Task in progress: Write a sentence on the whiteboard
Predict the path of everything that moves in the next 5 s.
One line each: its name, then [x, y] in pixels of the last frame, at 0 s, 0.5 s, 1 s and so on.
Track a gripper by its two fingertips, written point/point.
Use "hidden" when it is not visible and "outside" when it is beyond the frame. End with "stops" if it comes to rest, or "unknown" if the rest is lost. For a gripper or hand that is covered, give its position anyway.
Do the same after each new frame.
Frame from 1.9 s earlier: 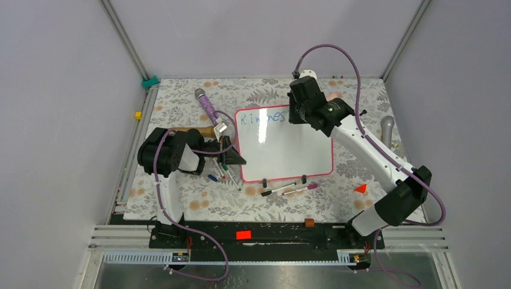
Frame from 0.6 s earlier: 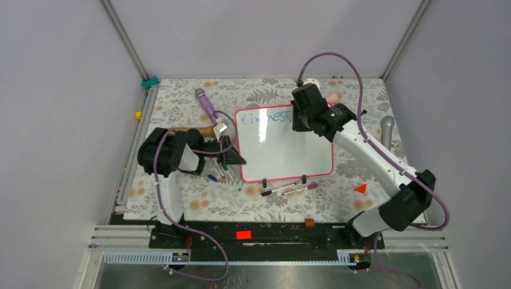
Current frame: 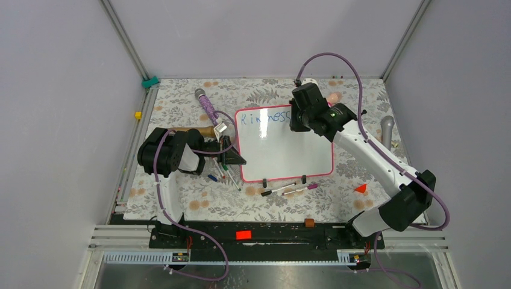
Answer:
robot's right gripper: [292, 124]/[294, 124] [299, 123]/[301, 123] [306, 120]/[308, 120] [312, 118]/[314, 118] [312, 117]/[314, 117] [312, 118]/[314, 118] [310, 121]/[311, 121] [309, 121]/[310, 121] [289, 123]/[291, 123] [265, 129]/[267, 129] [261, 134]/[263, 133]

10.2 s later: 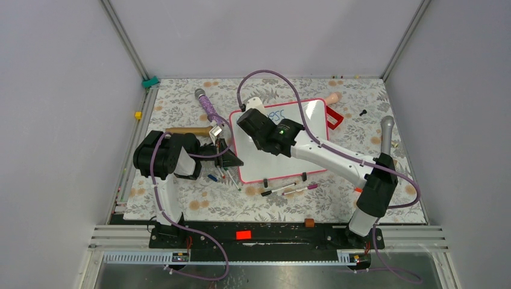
robot's right gripper: [264, 137]/[265, 136] [266, 135]/[267, 134] [266, 132]/[268, 131] [265, 130]/[266, 130] [265, 136]/[267, 135] [269, 141]/[270, 140] [271, 132]/[273, 131] [272, 128]/[273, 128] [271, 130]/[273, 130] [269, 133]/[270, 132] [267, 134]/[268, 134]

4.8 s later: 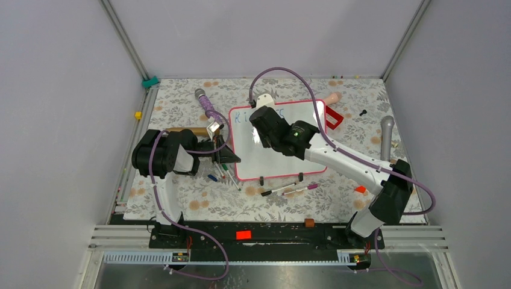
robot's right gripper: [267, 134]/[268, 133] [268, 134]/[269, 134] [270, 133]/[271, 133] [270, 133]/[272, 132] [269, 135]/[270, 134] [270, 137]/[271, 136] [271, 133]/[273, 132] [272, 133]/[273, 132] [273, 135]/[275, 135] [277, 130]/[279, 130] [277, 131]/[278, 130]

